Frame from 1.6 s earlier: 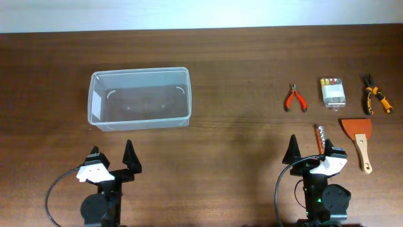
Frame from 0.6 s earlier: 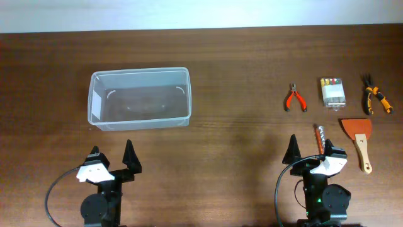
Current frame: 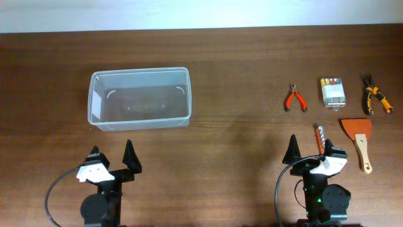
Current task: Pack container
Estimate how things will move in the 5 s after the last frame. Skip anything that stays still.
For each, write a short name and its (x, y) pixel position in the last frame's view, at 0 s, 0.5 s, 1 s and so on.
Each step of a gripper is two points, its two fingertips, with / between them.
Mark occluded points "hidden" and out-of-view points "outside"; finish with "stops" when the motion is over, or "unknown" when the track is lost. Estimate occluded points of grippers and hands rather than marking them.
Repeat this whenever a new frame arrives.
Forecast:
robot's left gripper: (96, 147)/(127, 141) (96, 147)/(127, 141) (96, 147)/(127, 141) (96, 147)/(127, 141) (92, 148)/(123, 140) (104, 142)/(134, 140) (92, 73)/(131, 84) (56, 66)/(97, 65) (43, 87)/(86, 84) (58, 102)/(96, 98) (63, 103)/(100, 99)
robot's right gripper: (292, 137)/(324, 140) (292, 137)/(324, 140) (292, 137)/(324, 140) (292, 137)/(324, 140) (292, 137)/(324, 140) (280, 137)/(310, 131) (273, 112)/(302, 100) (269, 107)/(306, 105) (217, 94)/(249, 87) (192, 93)/(223, 87) (185, 95)/(215, 89)

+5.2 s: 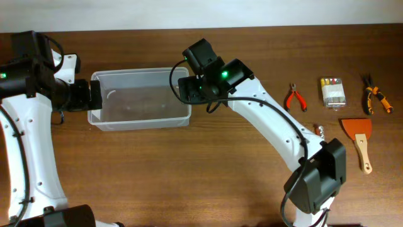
clear plastic container: (140, 99) (140, 99) (140, 99) (140, 99) (142, 99) (159, 98) (179, 96) (206, 102) (213, 112) (212, 122) (209, 127)
robot's right gripper: (183, 93)/(214, 87) (185, 104)/(215, 101) (183, 104)/(212, 101) (185, 110)/(212, 104) (188, 104)/(203, 101) (194, 101)/(195, 101) (209, 97)/(209, 97) (255, 97)/(256, 97) (270, 107)/(271, 107) (261, 119)/(261, 119) (257, 130)/(257, 130)

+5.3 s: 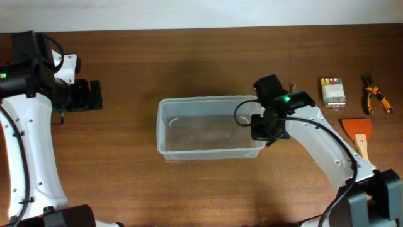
robot's right gripper: (261, 136)/(261, 136) (264, 138)/(264, 138) (263, 137)/(263, 137) (262, 137)/(262, 137) (261, 136)/(262, 136) (261, 136)/(262, 136) (261, 136)/(261, 136) (260, 137)/(262, 137) (254, 136)/(268, 136) (272, 100)/(307, 98) (304, 100)/(340, 96)

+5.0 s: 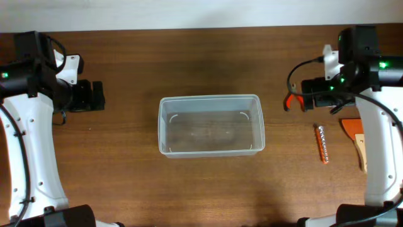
robot's right gripper: (304, 100)/(340, 96) (307, 102)/(342, 93) (333, 105)/(369, 103) (332, 106)/(367, 103) (325, 110)/(356, 107) (313, 126)/(340, 125) (312, 136)/(339, 136) (315, 142)/(342, 145) (313, 143)/(340, 145) (306, 138)/(333, 137) (311, 138)/(338, 137)

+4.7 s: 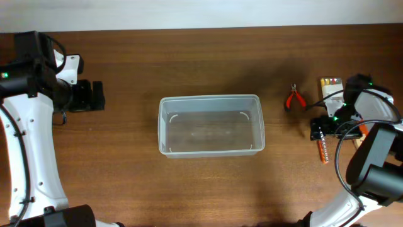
orange socket rail: (322, 144) (322, 144) (322, 144) (322, 144) (322, 144) (323, 145) (324, 145) (314, 116) (263, 108) (228, 118) (224, 131)
robot's right gripper: (310, 139)/(338, 138) (309, 142)/(336, 142) (309, 140)/(337, 140) (309, 140)/(336, 140) (310, 141)/(334, 140) (319, 143)/(325, 142) (321, 142)/(323, 142) (314, 113)/(316, 113) (258, 102)/(260, 100) (221, 120)/(221, 118) (217, 133)/(218, 130)

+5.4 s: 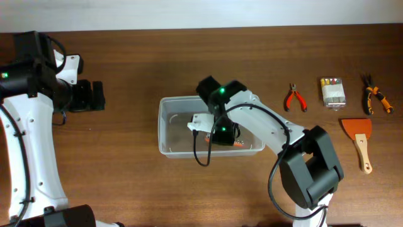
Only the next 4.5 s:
robot's right gripper: (220, 143)/(220, 141) (219, 151)/(221, 139) (206, 114)/(220, 87) (286, 72)/(318, 57) (299, 69)/(331, 73) (274, 82)/(301, 91) (270, 85)/(296, 94) (274, 94)/(301, 100) (274, 95)/(300, 100) (267, 94)/(294, 98)

